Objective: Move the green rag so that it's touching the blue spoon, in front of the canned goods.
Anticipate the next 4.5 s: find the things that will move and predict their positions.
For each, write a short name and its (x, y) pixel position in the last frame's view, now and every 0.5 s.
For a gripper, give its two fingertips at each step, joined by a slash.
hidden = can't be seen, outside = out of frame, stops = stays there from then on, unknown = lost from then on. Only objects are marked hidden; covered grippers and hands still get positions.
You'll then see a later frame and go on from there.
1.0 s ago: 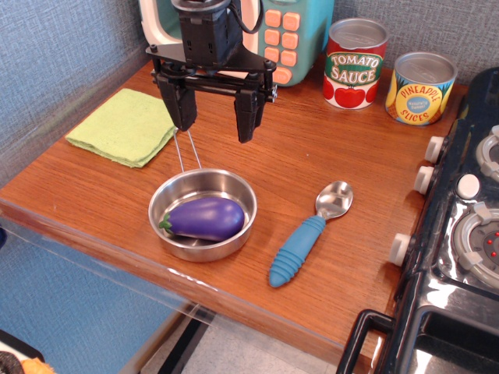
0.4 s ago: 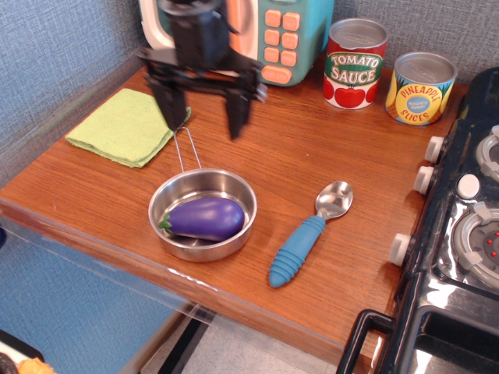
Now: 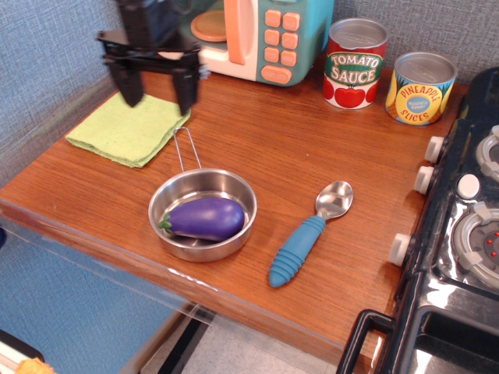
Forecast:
green rag: (129, 127) (129, 127) (129, 127) (129, 127) (133, 124) (142, 117) (233, 128) (307, 147) (317, 155) (325, 154)
blue-handled spoon: (310, 232) (310, 232) (310, 232) (310, 232) (310, 232) (310, 232) (310, 232) (311, 233) (319, 237) (321, 238)
black robot gripper: (132, 106)/(185, 115) (98, 108)/(144, 117) (78, 111)/(121, 120) (95, 115)/(136, 125) (107, 123)/(147, 132) (116, 117)/(157, 125) (204, 123)/(247, 132) (275, 142)/(322, 153) (284, 152)/(335, 161) (293, 110)/(348, 122)

